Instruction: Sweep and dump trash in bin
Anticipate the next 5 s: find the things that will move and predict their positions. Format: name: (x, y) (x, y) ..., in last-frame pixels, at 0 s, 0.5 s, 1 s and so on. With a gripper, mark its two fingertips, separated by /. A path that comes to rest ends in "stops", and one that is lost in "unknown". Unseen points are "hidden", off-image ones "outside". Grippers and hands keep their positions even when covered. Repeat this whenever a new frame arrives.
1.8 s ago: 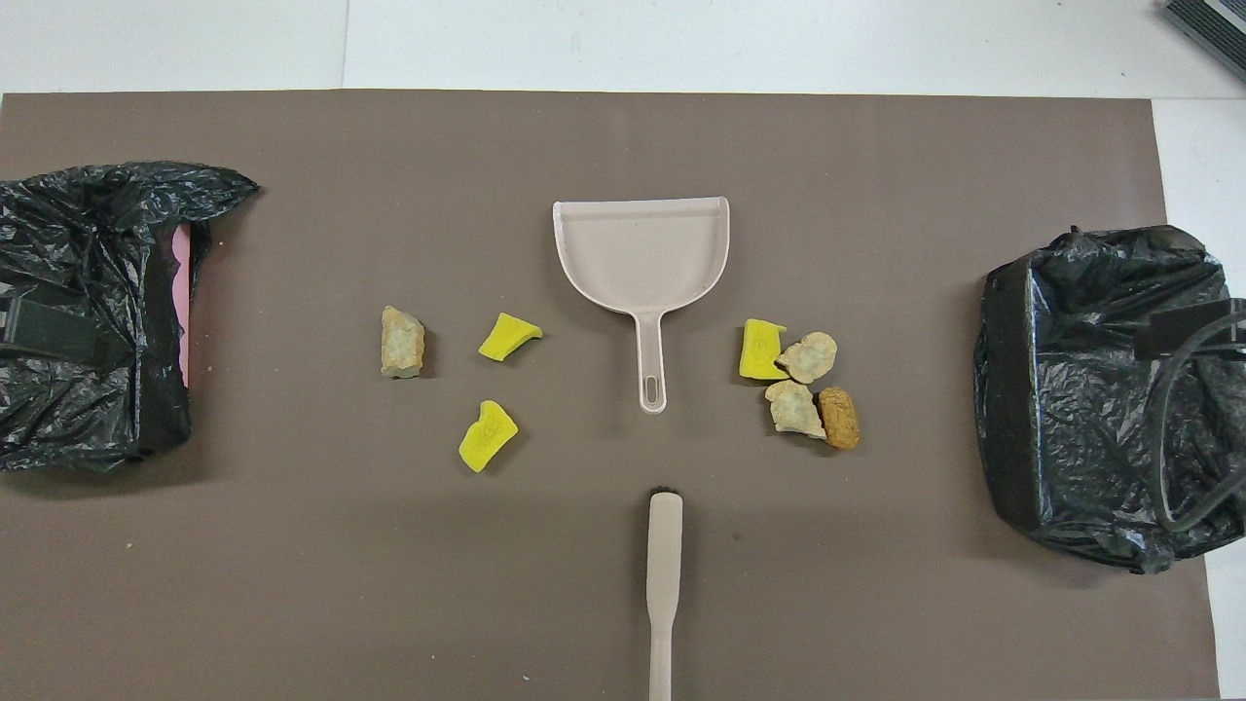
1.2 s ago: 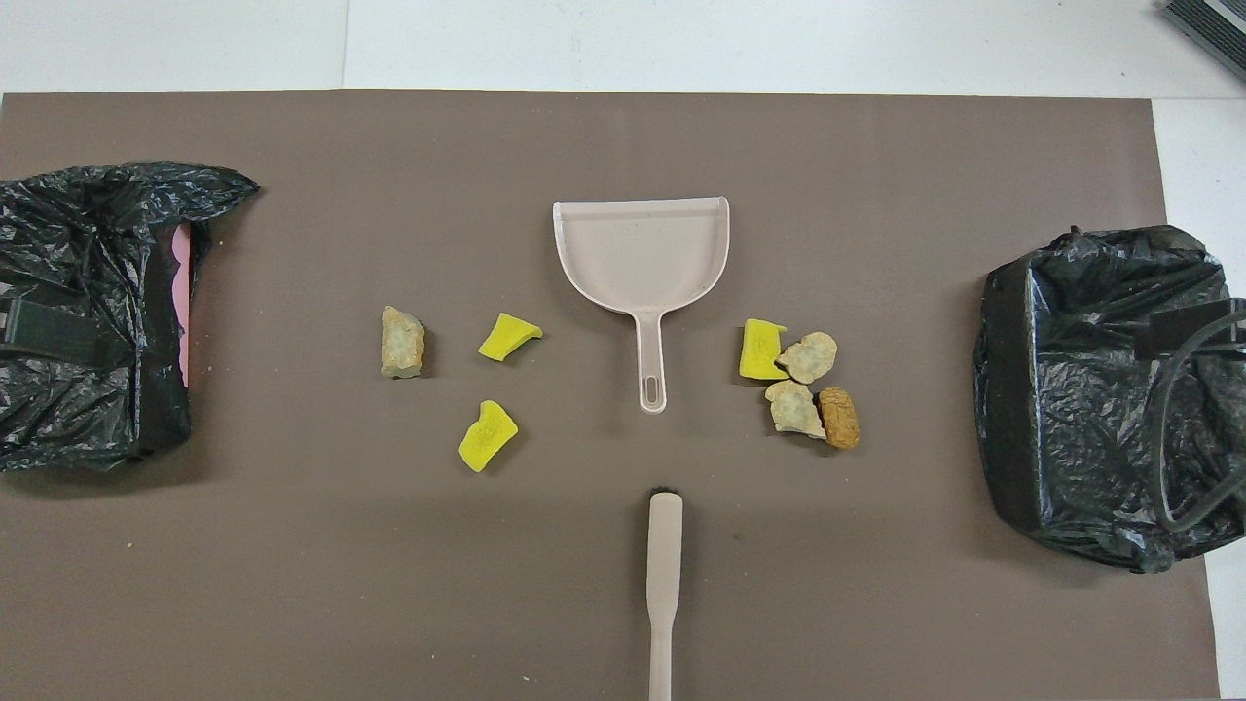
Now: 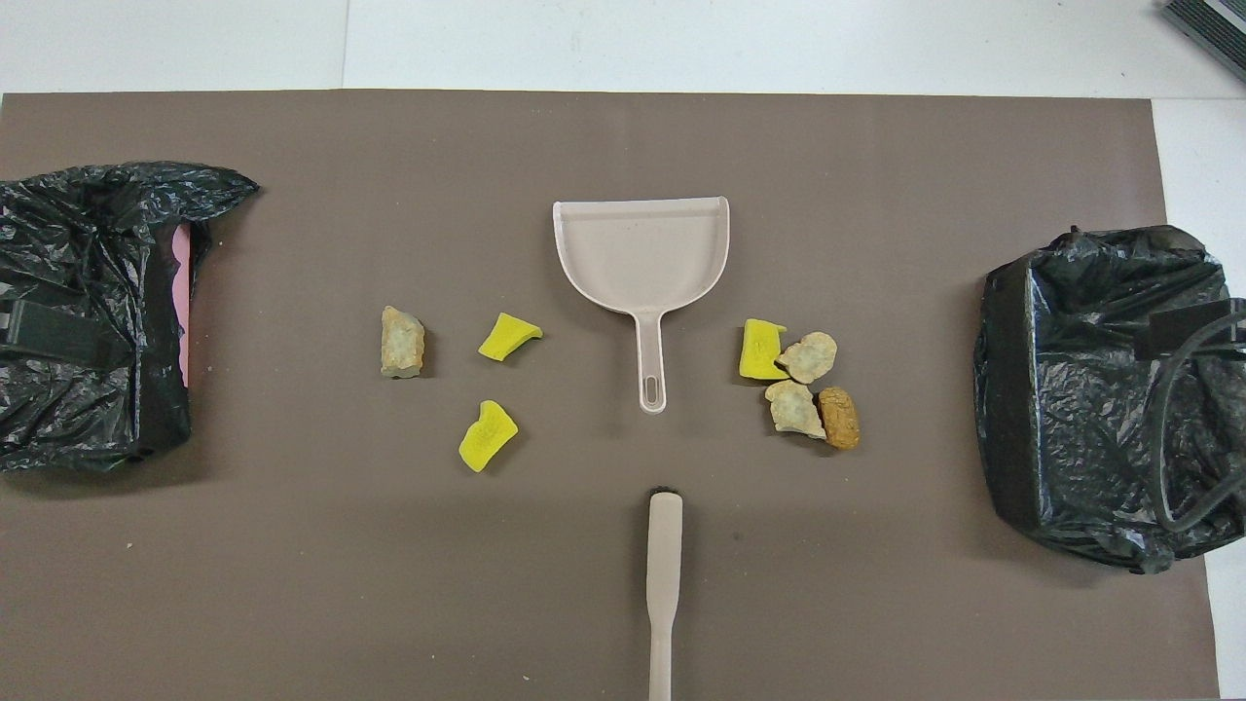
robot's left gripper: (94, 353)/outside (97, 353)/outside (101, 354)/outside (139, 363)/(18, 354) (173, 381)/(54, 367) (262, 421)/(148, 401) (449, 458)/(347, 446) (581, 519)/(489, 508) (672, 602)/(589, 591) (681, 636)/(603, 625) (686, 658)/(610, 648)

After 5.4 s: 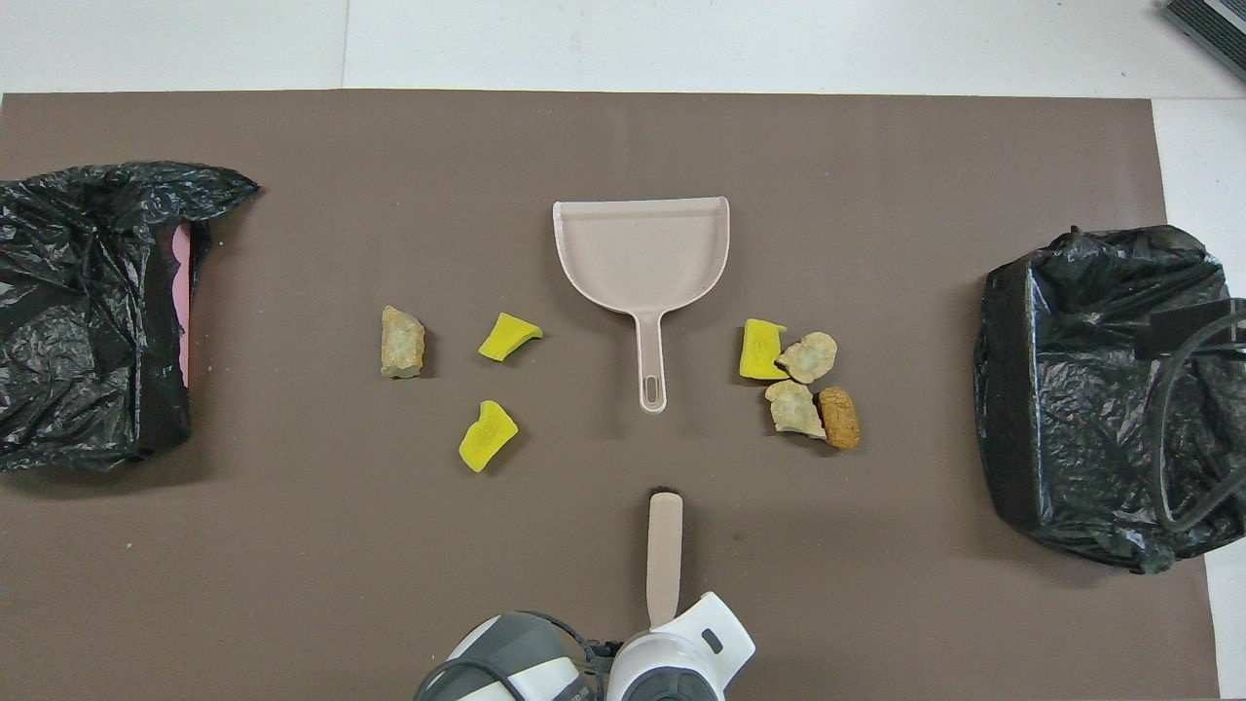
beige hand brush: (664, 596) (657, 596) (623, 565) (606, 546) (473, 444) (470, 370) (496, 325) (515, 308) (520, 319) (507, 379) (477, 384)
curved yellow sponge piece: (487, 436) (487, 436) (487, 436) (487, 436) hidden (434, 423) stops
robot's left gripper: (691, 659)/(618, 649) (664, 653)/(642, 650) (636, 615)/(615, 614) (557, 526)/(537, 528) (488, 476)/(468, 479) (489, 401)/(468, 405) (526, 345)/(507, 350) (541, 339)/(524, 347) (542, 361)/(525, 369) (528, 413)/(509, 420) (487, 411)/(467, 419)
robot's right gripper: outside/(1146, 344) outside/(1146, 344) outside/(1146, 344) outside/(1146, 344) outside/(1146, 344) outside/(1146, 344) outside/(1146, 344) outside/(1146, 344) (1237, 376)/(1122, 369) (1066, 348)/(967, 343) (857, 332)/(774, 324)

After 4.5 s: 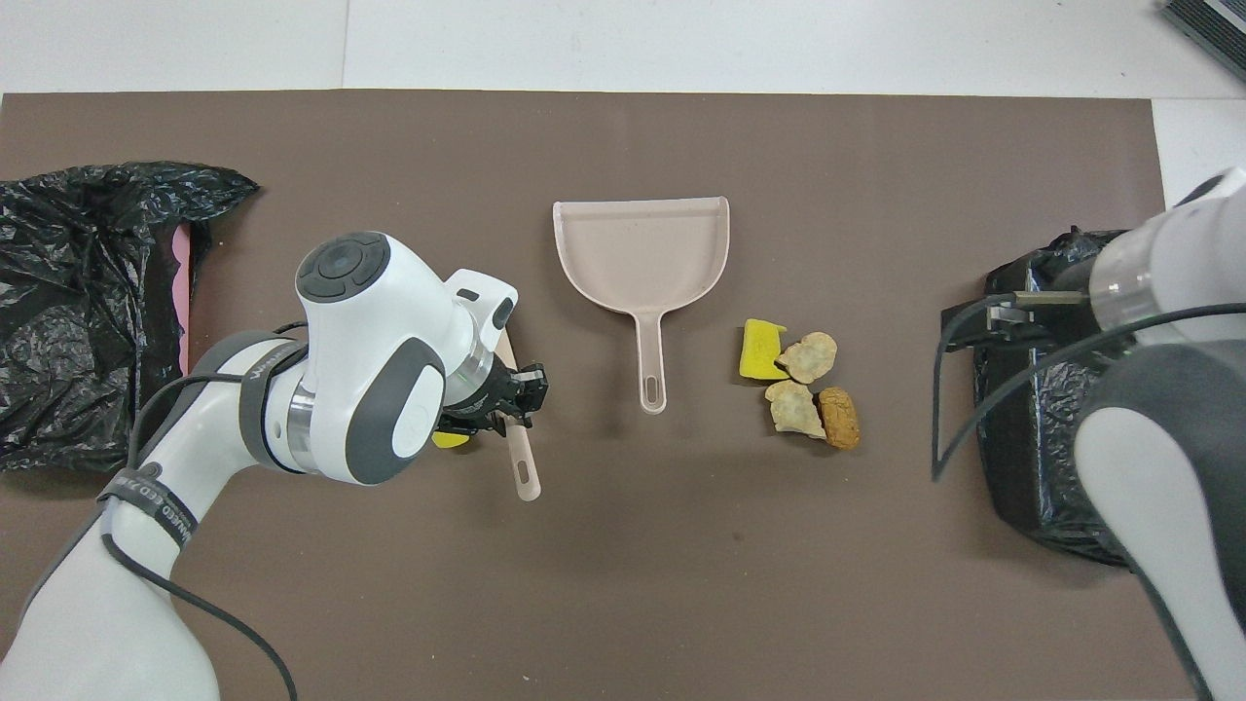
beige dustpan: (642, 273) (642, 273) (642, 273) (642, 273) (642, 273) (647, 269) (652, 262) (645, 282) (636, 328) (622, 377) (598, 407)
beige hand brush: (506, 384) (473, 382) (421, 366) (368, 375) (330, 390) (315, 407) (318, 418) (332, 425) (355, 432) (393, 437) (466, 455)
bread chunk with orange crust: hidden hidden hidden (401, 343) (401, 343) (401, 343) (401, 343) (401, 343) (401, 343) (427, 347) (506, 359)
yellow and green sponge piece: hidden hidden (458, 360) (458, 360) (458, 360) (458, 360) (458, 360) (458, 360) (458, 360) (476, 367) (541, 384)
curved yellow sponge piece: (434, 423) (434, 423) (434, 423) (434, 423) (434, 423) (434, 423) (434, 423) (434, 423) (434, 423) (453, 427) (518, 439)
robot's left gripper: (525, 416)/(506, 423) (484, 409)/(464, 417) (425, 402)/(403, 409) (344, 414)/(322, 419) (323, 426)/(302, 430) (328, 446)/(307, 449) (334, 456)/(313, 460) (364, 462)/(343, 468) (385, 459)/(365, 465) (398, 463)/(378, 467) (501, 498)/(481, 497)
robot's right gripper: (1051, 346)/(954, 340) (845, 333)/(762, 325) (733, 347)/(660, 340) (696, 365)/(624, 363) (687, 366)/(634, 366) (677, 363)/(652, 364) (711, 338)/(687, 347) (748, 343)/(735, 366) (740, 377)/(735, 403) (716, 409)/(712, 434) (711, 412)/(707, 437)

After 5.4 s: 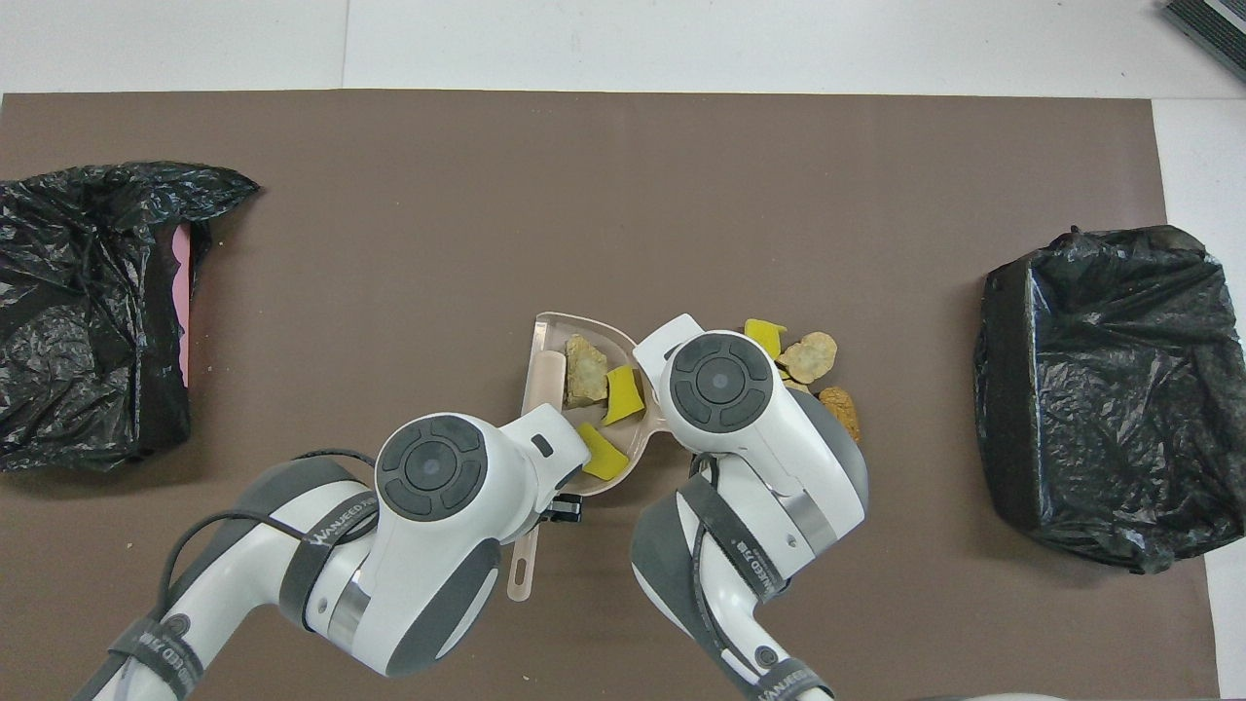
beige dustpan: (598, 407) (646, 384) (746, 337) (872, 324) (1211, 401) (1226, 420) (1217, 419) (1221, 416) (1223, 413) (1074, 384) (995, 364)
beige hand brush: (535, 473) (513, 474) (530, 508) (555, 561) (605, 621) stops
bread chunk with orange crust: (584, 370) (613, 348) (714, 292) (843, 274) (1190, 360) (1163, 381) (1077, 373) (1061, 368) (1061, 368) hidden (1061, 368)
yellow and green sponge piece: (623, 393) (666, 374) (773, 331) (900, 317) (1242, 399) hidden (1204, 401) (1156, 399) (1108, 383) (1104, 380) hidden
curved yellow sponge piece: (596, 452) (630, 429) (726, 391) (849, 382) (1195, 458) (1182, 460) (1119, 442) (1124, 441) (1123, 440) (1123, 440) hidden
robot's left gripper: (543, 508)/(522, 506) (525, 507)/(504, 509) (545, 541)/(524, 545) (594, 642)/(574, 645) (623, 677)/(602, 680) (618, 676)/(598, 679) (644, 637)/(575, 644) (577, 464)/(494, 467) (449, 369)/(350, 362) (201, 328)/(83, 319) (109, 327)/outside
robot's right gripper: (711, 411)/(708, 436) (752, 397)/(746, 422) (888, 371)/(878, 400) (1183, 368)/(1173, 400) outside outside outside outside outside outside (1041, 453)/(1010, 473)

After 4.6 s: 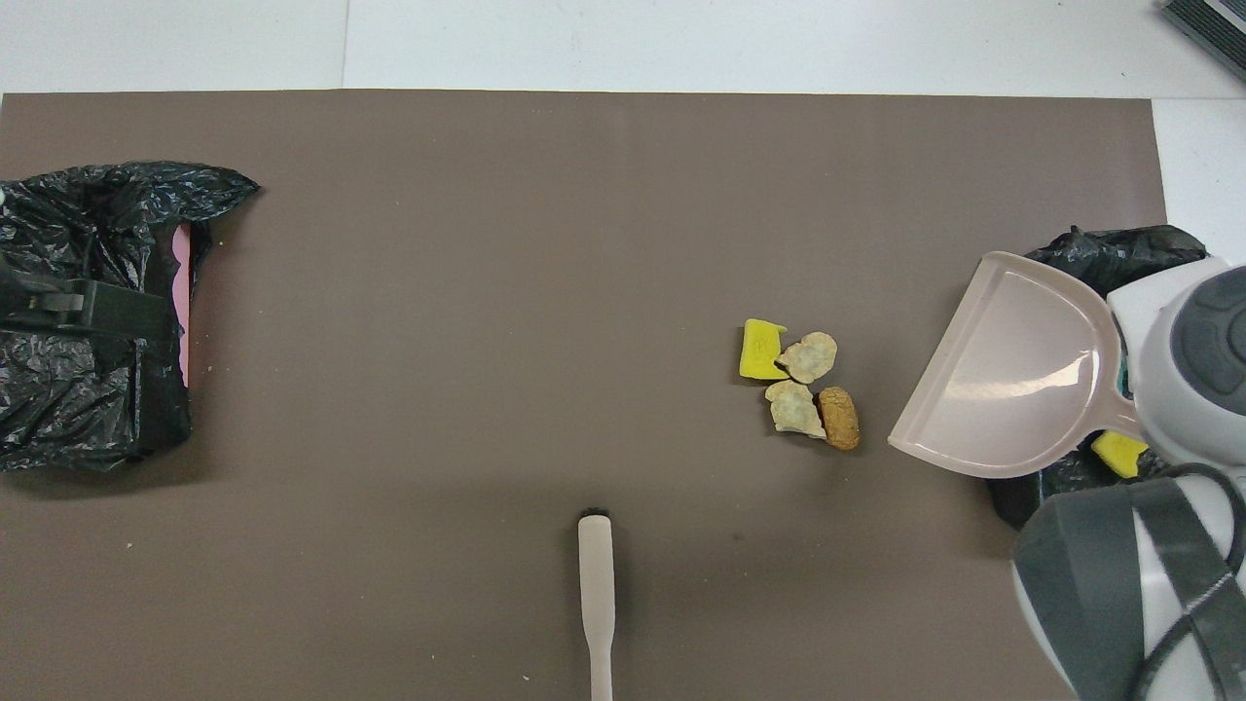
beige dustpan: (1034, 376) (969, 357) (724, 288) (674, 267) (617, 275) (591, 279) stops
robot's left gripper: (161, 325)/(42, 319) (110, 327)/outside (99, 334)/outside (102, 344)/outside (91, 360)/outside (85, 388)/outside (84, 380)/outside (166, 343)/(52, 327) (358, 327)/(268, 299) (516, 336)/(437, 314) (606, 350)/(534, 336)
robot's right gripper: (1216, 423)/(1197, 456) (990, 456)/(957, 472) (750, 395)/(719, 396) (646, 365)/(618, 363) (607, 373)/(581, 373) (621, 364)/(559, 362) (638, 395)/(555, 394) (653, 558)/(565, 559) (643, 677)/(563, 682) (646, 698)/outside (614, 697)/(592, 699)

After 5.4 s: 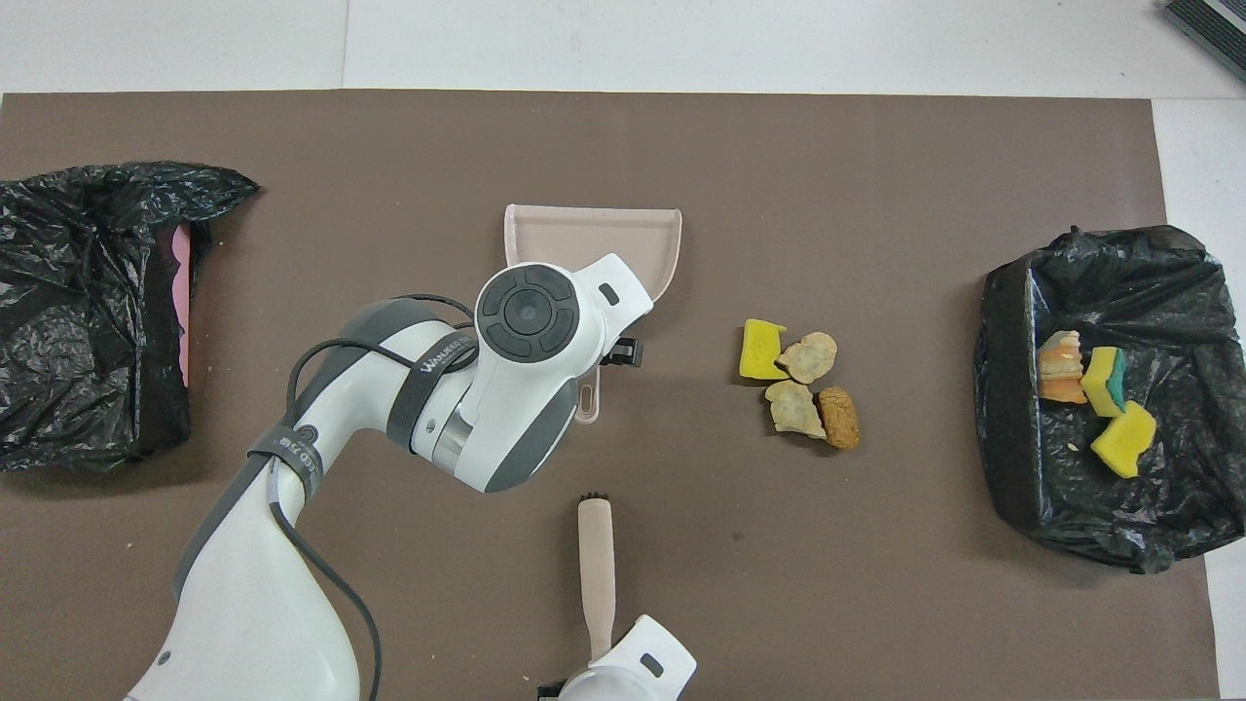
beige dustpan: (592, 278) (592, 278) (592, 275) (567, 259) (568, 287) (588, 367) (600, 397) (603, 406) (591, 399) (563, 386) (516, 360)
beige hand brush: (600, 613) (667, 586) (877, 477) (909, 465) (874, 460) (874, 460) (868, 452) (822, 444) (675, 445) (667, 461) (722, 520)
blocky yellow sponge piece: (761, 350) (761, 350) (761, 350) (761, 350) (760, 349) (738, 339) (732, 337) (703, 340) (590, 352) (550, 345) (504, 319)
pale oval food piece: (808, 356) (808, 356) (808, 356) (808, 356) (806, 355) (785, 351) (779, 350) (746, 354) (625, 367) (598, 359) (555, 335)
pale jagged food piece: (792, 409) (792, 409) (792, 409) (792, 409) (784, 409) (758, 409) (751, 409) (715, 415) (576, 434) (545, 415) (496, 384)
brown nugget: (839, 417) (839, 417) (839, 417) (839, 417) (826, 418) (799, 420) (792, 421) (755, 426) (618, 445) (601, 433) (547, 409)
robot's left gripper: (614, 351)/(543, 341) (603, 349)/(556, 343) (589, 345)/(565, 341) (534, 330)/(512, 317) (508, 352)/(496, 331) (504, 400)/(497, 376) (517, 433)/(513, 409) (510, 432)/(505, 408) (502, 429)/(497, 405) (476, 413)/(472, 389) (410, 379)/(407, 354)
robot's right gripper: (615, 683)/(594, 685) (749, 622)/(726, 623) (911, 529)/(887, 530) (940, 528)/(919, 531) (881, 518)/(861, 522) (884, 527)/(863, 531) (905, 500)/(884, 504) (792, 486)/(773, 490) (689, 509)/(670, 512) (706, 524)/(686, 528) (734, 596)/(710, 597)

